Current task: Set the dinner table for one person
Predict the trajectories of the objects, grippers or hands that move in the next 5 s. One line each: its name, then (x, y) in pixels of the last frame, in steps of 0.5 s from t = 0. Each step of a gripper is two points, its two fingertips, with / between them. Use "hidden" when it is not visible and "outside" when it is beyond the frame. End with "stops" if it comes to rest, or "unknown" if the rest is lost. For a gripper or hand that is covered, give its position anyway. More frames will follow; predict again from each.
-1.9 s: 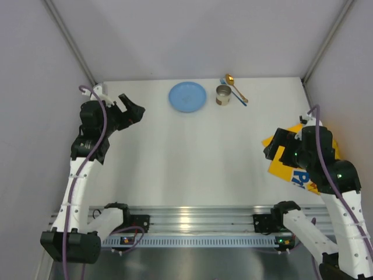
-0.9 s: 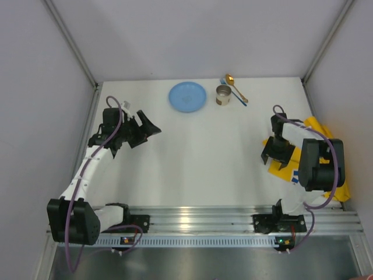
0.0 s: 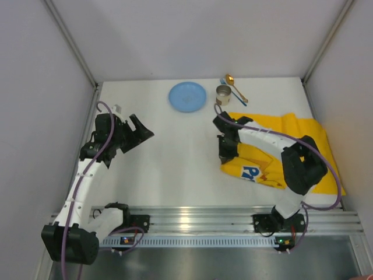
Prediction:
yellow cartoon placemat: (281, 153) (226, 158) (226, 158) (219, 158) (211, 158) stops
blue plate: (187, 97) (187, 97) (187, 97) (187, 97) (187, 97) (187, 97) (187, 97) (190, 95) (189, 96) (204, 125) (205, 151)
metal cup: (223, 95) (223, 95) (223, 95) (223, 95) (223, 95) (223, 95) (223, 95) (223, 95) (223, 95) (230, 97) (241, 100)
robot's left gripper: (139, 143)/(153, 134) (137, 144)/(151, 134) (186, 143)/(201, 140) (184, 145)/(198, 141) (155, 149)/(169, 143) (152, 119)/(167, 111) (164, 108)/(176, 100) (173, 103)/(174, 101) (173, 103)/(173, 103) (180, 120)/(180, 120) (183, 153)/(183, 153)
robot's right gripper: (222, 162)/(222, 162) (189, 165)/(210, 161) (233, 147)/(254, 150) (236, 152)/(258, 155) (237, 151)/(258, 154) (238, 149)/(258, 152) (245, 152)/(266, 157) (244, 145)/(264, 151) (227, 89)/(241, 98) (231, 100)/(238, 104) (240, 107)/(242, 107)

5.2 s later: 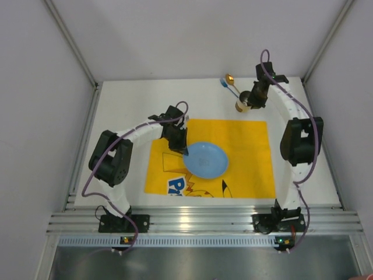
blue plate: (205, 160) (206, 164) (206, 164) (205, 166) stops
metal cup: (244, 101) (252, 131) (253, 131) (251, 130) (247, 129) stops
blue fork: (233, 92) (233, 92) (233, 92) (233, 92) (233, 92) (233, 92) (233, 92) (231, 93) (230, 95) (231, 95) (242, 96)
robot's left gripper: (187, 155)/(188, 155) (181, 151)/(196, 151) (167, 137)/(182, 134) (165, 140)/(178, 137) (160, 146)/(174, 143) (156, 150)/(170, 147) (153, 155)/(167, 151) (156, 156)/(169, 151) (157, 155)/(170, 150) (157, 155)/(169, 149) (160, 145)/(173, 140)
robot's right gripper: (249, 108)/(251, 108) (258, 135)/(260, 136) (251, 125)/(269, 130) (243, 84)/(261, 90) (225, 93)/(238, 99) (227, 89)/(240, 95) (231, 94)/(241, 97) (234, 101)/(237, 101) (228, 105)/(232, 106) (231, 105)/(231, 106) (246, 87)/(246, 87)

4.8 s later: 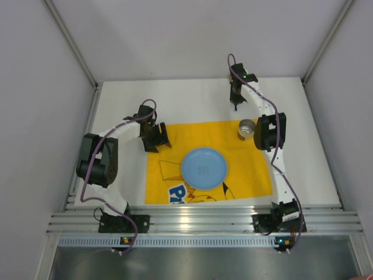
blue fork: (234, 94) (252, 99) (259, 100) (259, 100) (259, 100) (259, 100) (259, 100) (261, 101) (283, 113) (293, 119) (292, 120)
robot's left gripper: (158, 151)/(171, 146) (161, 143)/(173, 139) (160, 147)/(172, 143) (155, 154)/(168, 149) (155, 154)/(168, 150) (159, 152)/(171, 147) (160, 142)/(172, 138) (158, 140)/(170, 136) (161, 142)/(172, 137) (164, 143)/(175, 139) (162, 149)/(173, 144)
robot's right gripper: (237, 103)/(237, 103) (253, 80)/(253, 80) (242, 98)/(259, 103) (247, 100)/(262, 106) (264, 96)/(270, 101) (261, 102)/(261, 102) (257, 87)/(257, 87) (258, 102)/(258, 102) (278, 108)/(293, 119) (286, 87)/(303, 97) (282, 112)/(298, 120)

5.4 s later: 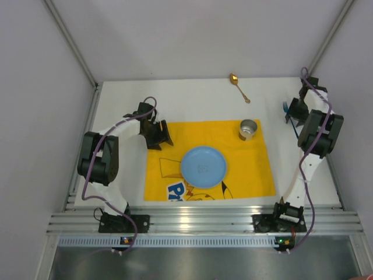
blue plate: (203, 167) (203, 167) (203, 167) (203, 167) (203, 167) (203, 167) (203, 167) (203, 167) (203, 167) (209, 168) (217, 169)
blue fork: (291, 120) (285, 111) (278, 95) (254, 93) (234, 90) (205, 100) (176, 112) (167, 125) (167, 146) (172, 151) (174, 153)
gold spoon: (240, 88) (240, 88) (240, 88) (240, 88) (240, 88) (240, 88) (240, 88) (243, 88) (250, 88) stops
robot's left gripper: (161, 149)/(172, 144) (159, 148)/(170, 145) (177, 114)/(189, 111) (228, 109)/(238, 109) (236, 110)/(236, 110) (202, 123)/(202, 123) (180, 129)/(180, 129) (171, 134)/(171, 134) (173, 165)/(173, 165) (173, 166)/(187, 160) (166, 158)/(182, 152)
robot's right gripper: (287, 123)/(296, 126) (290, 124)/(290, 124) (278, 93)/(279, 93) (244, 94)/(245, 94) (232, 96)/(232, 96) (218, 78)/(234, 85) (230, 72)/(237, 84) (230, 74)/(235, 86) (257, 90)/(262, 103) (261, 113)/(270, 125) (255, 69)/(259, 80)

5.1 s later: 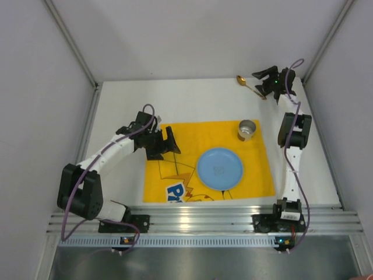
gold spoon: (251, 87) (245, 92) (238, 96) (235, 97) (235, 97) (254, 111) (271, 123) (271, 124) (271, 124) (281, 125) (271, 152)
robot's left gripper: (164, 159)/(180, 152) (159, 166)/(174, 158) (170, 155)/(185, 147) (180, 146)/(193, 140) (174, 144)/(187, 139) (172, 145)/(185, 141) (176, 146)/(188, 141) (175, 150)/(188, 144) (170, 152)/(183, 146) (169, 156)/(183, 150) (186, 155)/(200, 154)
robot's right gripper: (252, 75)/(255, 86) (246, 77)/(250, 87) (233, 94)/(238, 104) (231, 90)/(234, 94) (227, 96)/(227, 96) (252, 111)/(252, 111) (280, 95)/(292, 107) (264, 127)/(277, 132) (270, 125)/(272, 125) (279, 126)/(279, 126) (269, 152)/(269, 152)

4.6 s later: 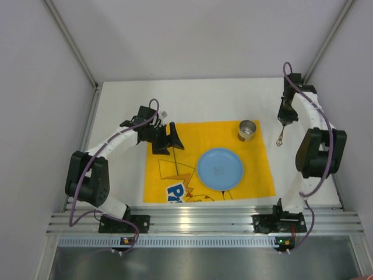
blue plate: (220, 169) (220, 169) (215, 165) (210, 161) stops
blue fork: (174, 154) (174, 154) (174, 154) (174, 154) (174, 154) (174, 154) (174, 154) (175, 154) (172, 155) (166, 162) (164, 173)
gold spoon: (284, 126) (266, 162) (259, 166) (250, 171) (246, 173) stops
robot's left gripper: (170, 153)/(183, 148) (193, 162)/(207, 162) (201, 167)/(201, 167) (189, 158)/(189, 158) (179, 158)/(187, 158) (165, 154)/(170, 154) (169, 152)/(174, 152) (175, 154)/(177, 154) (172, 153)/(172, 153) (166, 167)/(167, 167) (161, 157)/(178, 155)
robot's right gripper: (285, 124)/(285, 124) (268, 159)/(268, 159) (265, 158)/(265, 158) (249, 170)/(250, 170) (241, 168)/(253, 168) (245, 154)/(259, 153) (247, 157)/(260, 156) (247, 159)/(260, 157) (247, 159)/(259, 158) (242, 156)/(255, 155) (235, 150)/(255, 148)

